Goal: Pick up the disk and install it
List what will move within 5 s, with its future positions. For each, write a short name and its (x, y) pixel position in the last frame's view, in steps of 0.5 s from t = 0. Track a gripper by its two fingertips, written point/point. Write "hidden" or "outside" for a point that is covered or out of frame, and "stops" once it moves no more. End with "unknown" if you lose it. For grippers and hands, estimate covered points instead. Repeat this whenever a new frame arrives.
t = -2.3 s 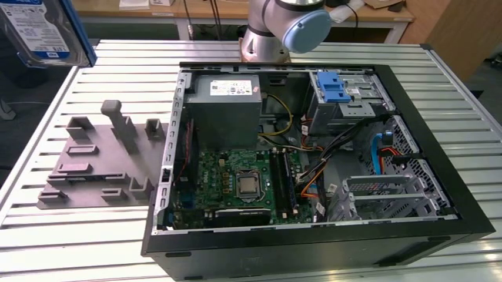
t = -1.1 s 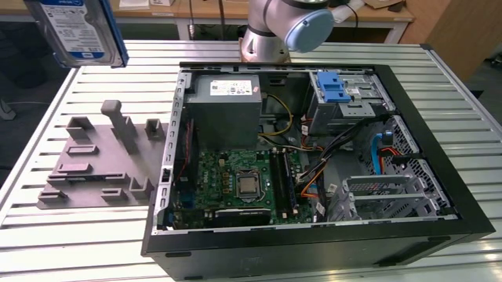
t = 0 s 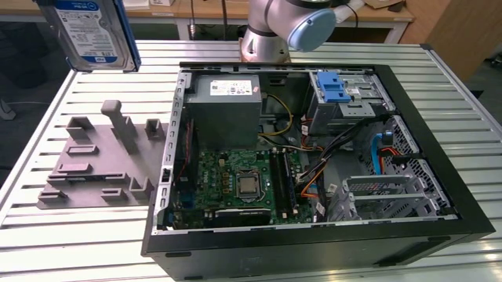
hard disk in blue caddy: (89, 27) (91, 31) (95, 34) (105, 37) (114, 40) (122, 42) (131, 44) (139, 47) (148, 49) (156, 52) (165, 54)
gripper: outside/(52, 7) (59, 2)/(50, 11) (65, 5)/(57, 14) (75, 8)/(67, 17) (84, 10)/(77, 20) (94, 13)/(87, 23) (104, 15)/(97, 25) (113, 18)/(107, 28) (121, 21)/(116, 31) (130, 24)/(125, 34) (138, 26)/(134, 37)

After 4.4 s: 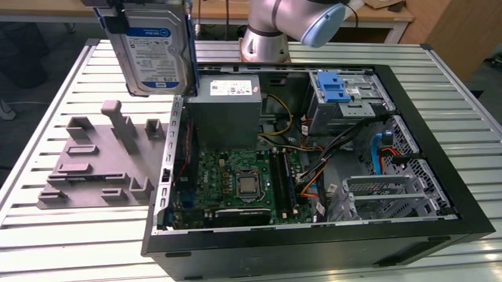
hard disk in blue caddy: (155, 51) (163, 54) (173, 57) (185, 60) (197, 63) (206, 65) (216, 68) (225, 70) (235, 73) (246, 75) (255, 77)
gripper: (128, 23)/(123, 34) (136, 26)/(132, 36) (145, 29)/(141, 39) (162, 33)/(159, 44) (172, 36)/(169, 47) (182, 39)/(179, 50) (191, 41)/(190, 53) (202, 44)/(200, 56) (212, 47)/(211, 59) (222, 50)/(222, 62) (232, 52)/(232, 65)

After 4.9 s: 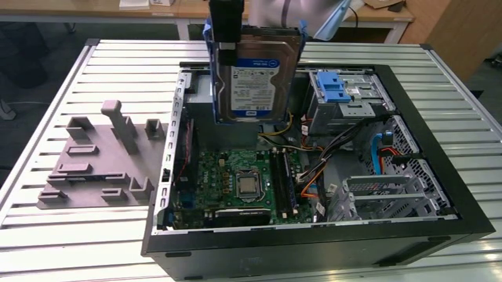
hard disk in blue caddy: (254, 77) (259, 78) (262, 78) (262, 78) (262, 79) (266, 80) (273, 82) (281, 85) (283, 90) (290, 94) (299, 98)
gripper: (230, 52)/(230, 64) (236, 53)/(237, 66) (236, 53)/(237, 66) (237, 53)/(237, 66) (237, 53)/(237, 66) (239, 55)/(240, 67) (249, 57)/(250, 70) (255, 60)/(257, 73) (257, 65)/(259, 78) (260, 70)/(262, 84) (273, 72)/(275, 86)

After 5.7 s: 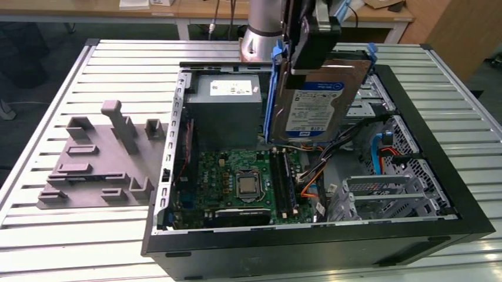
hard disk in blue caddy: (316, 98) (319, 104) (322, 111) (325, 122) (331, 128) (343, 132) (352, 137) (363, 142) (378, 145) (390, 146) (401, 146)
gripper: (291, 73)/(294, 87) (293, 77)/(297, 91) (296, 85)/(299, 100) (298, 95)/(302, 111) (302, 102)/(306, 119) (316, 105)/(321, 122) (328, 108)/(334, 125) (334, 117)/(341, 135) (351, 119)/(359, 138) (366, 120)/(374, 139) (377, 120)/(386, 138)

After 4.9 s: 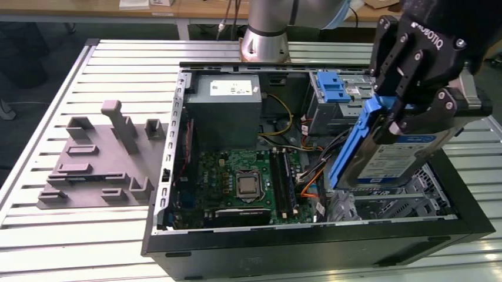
hard disk in blue caddy: (399, 146) (410, 146) (419, 147) (422, 147) (422, 148) (421, 149) (419, 151) (417, 153) (415, 155) (413, 157) (398, 174)
gripper: (374, 120)/(384, 138) (387, 120)/(397, 138) (397, 121)/(407, 139) (399, 122)/(410, 140) (399, 122)/(410, 140) (399, 122)/(410, 140) (397, 125)/(408, 143) (396, 128)/(406, 145) (394, 130)/(404, 147) stops

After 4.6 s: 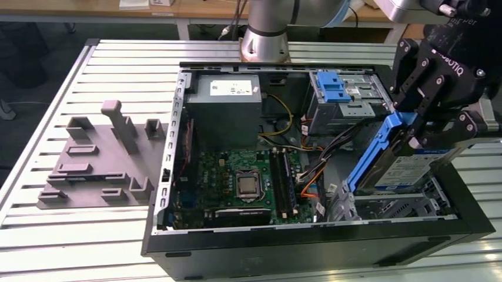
hard disk in blue caddy: (413, 157) (394, 178) (377, 198) stops
gripper: (392, 133)/(402, 150) (392, 133)/(402, 150) (391, 130)/(403, 153) (392, 132)/(402, 151) (394, 138)/(398, 145) (396, 142)/(397, 142) (396, 142)/(397, 142) (396, 142)/(396, 142) (397, 142)/(397, 142) (403, 143)/(404, 143) (410, 146)/(410, 147)

